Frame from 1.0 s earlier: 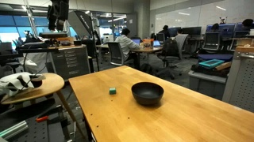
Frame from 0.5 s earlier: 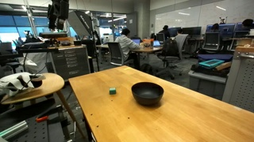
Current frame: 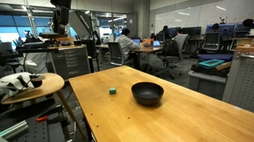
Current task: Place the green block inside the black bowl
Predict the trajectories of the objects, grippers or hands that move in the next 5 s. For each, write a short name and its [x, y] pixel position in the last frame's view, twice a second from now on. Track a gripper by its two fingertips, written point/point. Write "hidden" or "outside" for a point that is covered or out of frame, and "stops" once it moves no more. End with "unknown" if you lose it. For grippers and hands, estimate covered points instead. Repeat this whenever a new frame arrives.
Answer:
gripper: [62, 34]/[57, 33] [71, 43]/[72, 41] [87, 53]/[89, 50] [96, 65]/[98, 61] [101, 73]/[102, 69] [106, 79]/[107, 74] [109, 86]/[109, 81] [111, 90]/[111, 85] [111, 94]/[112, 89] [111, 94]/[111, 91] [113, 91]/[113, 88]

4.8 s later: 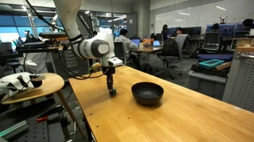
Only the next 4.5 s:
green block: [113, 92] [118, 81] [129, 72] [143, 72] [145, 79] [146, 87] [147, 92] [146, 94] [145, 95] [145, 96]
gripper: [111, 94]/[112, 91] [117, 83]/[117, 81] [128, 74]/[127, 72] [142, 76]/[142, 72] [146, 84]/[146, 80] [145, 92]/[145, 88] [146, 96]/[147, 90] [151, 89]/[151, 80] [150, 70]/[148, 64] [147, 64]/[145, 59]

